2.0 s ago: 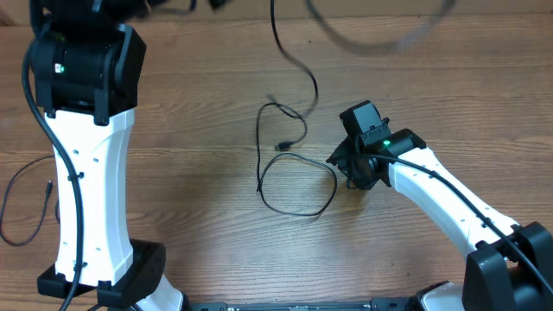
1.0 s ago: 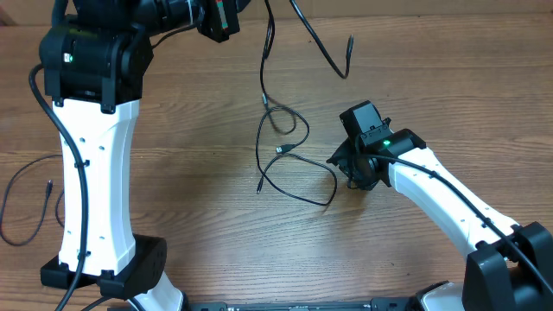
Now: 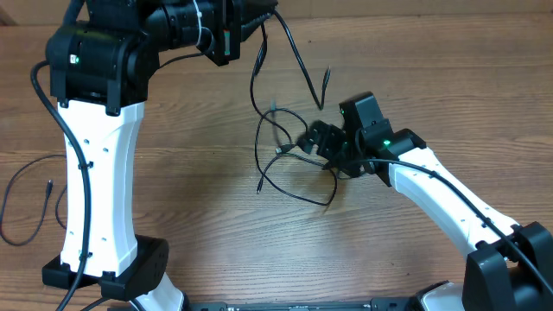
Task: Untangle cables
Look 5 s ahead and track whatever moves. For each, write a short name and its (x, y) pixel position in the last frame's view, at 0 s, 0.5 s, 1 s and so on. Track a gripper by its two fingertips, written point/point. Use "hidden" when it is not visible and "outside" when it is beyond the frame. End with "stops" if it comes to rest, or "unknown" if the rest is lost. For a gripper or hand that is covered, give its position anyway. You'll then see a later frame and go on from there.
black cable with silver plugs: (285, 69) (291, 72) (287, 76) (268, 96) (246, 124) (271, 128) (295, 131) (297, 137) (291, 142) (288, 148) (290, 151)
robot's left gripper: (284, 14)/(284, 13) (282, 13)/(282, 13) (281, 15)/(282, 15) (272, 19)/(272, 18) (230, 59)/(230, 59) (273, 102)/(273, 102) (295, 121)/(295, 121) (306, 122)/(306, 122) (311, 130)/(311, 130) (302, 129)/(302, 129) (302, 129)/(302, 130)
robot's right gripper: (297, 141)/(329, 158) (285, 122)/(304, 155) (270, 116)/(273, 152) (286, 147)/(286, 148) (298, 137)/(298, 137) (284, 136)/(284, 136) (322, 111)/(322, 111) (313, 116)/(313, 116) (312, 114)/(312, 114) (313, 120)/(314, 121) (312, 115)/(315, 127)

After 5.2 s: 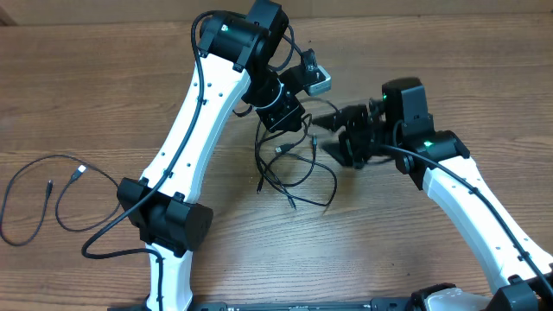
black cable with silver plugs: (292, 151) (297, 150) (302, 149) (306, 151) (309, 154) (306, 156) (304, 158) (305, 158) (306, 156) (290, 139) (263, 111)
black cable with black plugs: (290, 159) (290, 160) (290, 162) (290, 162) (290, 162) (290, 162) (290, 162) (289, 160) (288, 157) (275, 139) (256, 111)
robot's left gripper: (302, 130)/(302, 130) (297, 116)/(297, 116) (288, 147)/(288, 147) (285, 174)/(294, 178) (276, 175)/(298, 182) (271, 172)/(300, 177) (277, 162)/(294, 183) (292, 167)/(304, 194) (307, 187)/(307, 188) (288, 132)/(288, 132) (255, 77)/(256, 77)
robot's right gripper: (316, 125)/(322, 145) (332, 140)/(347, 170) (346, 150)/(365, 183) (349, 148)/(368, 182) (349, 147)/(369, 182) (350, 146)/(371, 182) (352, 145)/(373, 181) (354, 144)/(375, 179) (354, 144)/(375, 179) (357, 149)/(379, 184) (357, 151)/(380, 187)

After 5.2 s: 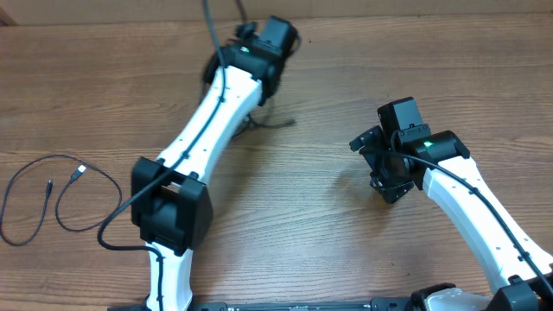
black cable with silver plugs: (252, 99) (269, 94) (265, 105) (248, 122) (259, 128) (260, 133) (264, 130) (200, 91) (131, 79) (73, 86) (42, 84)
black cable with black plugs: (249, 99) (279, 114) (270, 142) (261, 152) (269, 159) (288, 157) (335, 143) (359, 149) (367, 149) (369, 159) (372, 170)
robot's left gripper: (211, 74)/(211, 74) (261, 80)/(261, 80) (274, 82)/(274, 82) (238, 107)/(238, 108) (266, 118)/(266, 118) (263, 130)/(263, 130) (250, 117)/(250, 117) (124, 45)/(125, 45) (60, 19)/(63, 17) outside (4, 21)/(4, 21)
robot's right gripper: (356, 150)/(380, 186) (311, 140)/(342, 141) (289, 148)/(295, 144) (322, 137)/(335, 139) (269, 161)/(281, 146) (299, 105)/(299, 105) (359, 150)/(359, 150) (422, 175)/(422, 175) (435, 184)/(435, 184) (436, 187)/(436, 187) (432, 179)/(435, 185)

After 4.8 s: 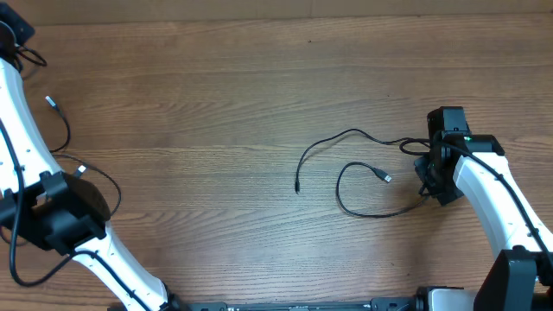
black cable with silver plugs: (39, 91) (46, 73) (52, 77) (56, 71) stops
robot's left gripper: outside outside (13, 57)/(13, 56) (63, 66)/(81, 32) (93, 81)/(117, 45) (181, 81)/(215, 63) (264, 95)/(299, 99) (288, 81)/(331, 107) (274, 110)/(323, 144) (279, 121)/(320, 147) (308, 133)/(335, 163)
robot's right gripper: (435, 184)/(437, 187) (431, 179)/(435, 186) (427, 177)/(432, 184) (422, 171)/(433, 188) (416, 171)/(427, 187) (331, 142)/(345, 151) (405, 146)/(426, 162) (443, 163)/(483, 190) (444, 167)/(484, 195) stops

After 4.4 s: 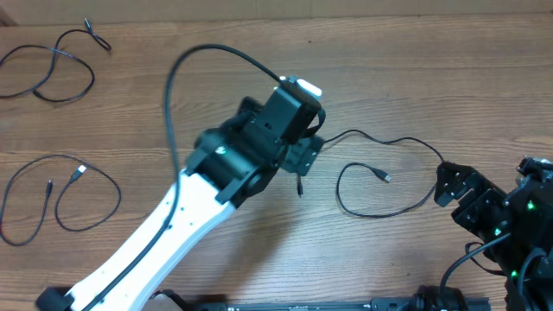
black cable with black plugs: (372, 171) (372, 171) (372, 172) (377, 175) (382, 177) (383, 178) (383, 178) (383, 181) (262, 116) (153, 110) (125, 111)
robot's left gripper: (264, 118)/(310, 143) (310, 127)/(338, 157) (304, 145)/(334, 171) (316, 169)/(316, 169) (336, 169)/(342, 169) (335, 190)/(377, 190) (330, 197)/(357, 196) (337, 194)/(337, 194) (250, 117)/(250, 117) (123, 119)/(123, 118) (101, 112)/(102, 110)

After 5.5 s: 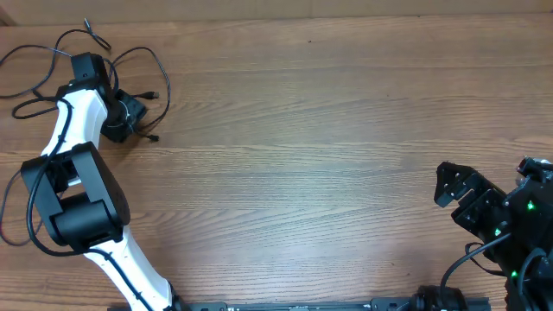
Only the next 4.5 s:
robot's left gripper: (123, 131)/(138, 110) (90, 121)/(121, 83) (110, 176)/(154, 150) (128, 219)/(170, 191) (163, 237)/(201, 219) (171, 231)/(207, 227) (174, 198)/(211, 198) (160, 192)/(197, 186) (157, 184)/(198, 182) (157, 184)/(199, 182)

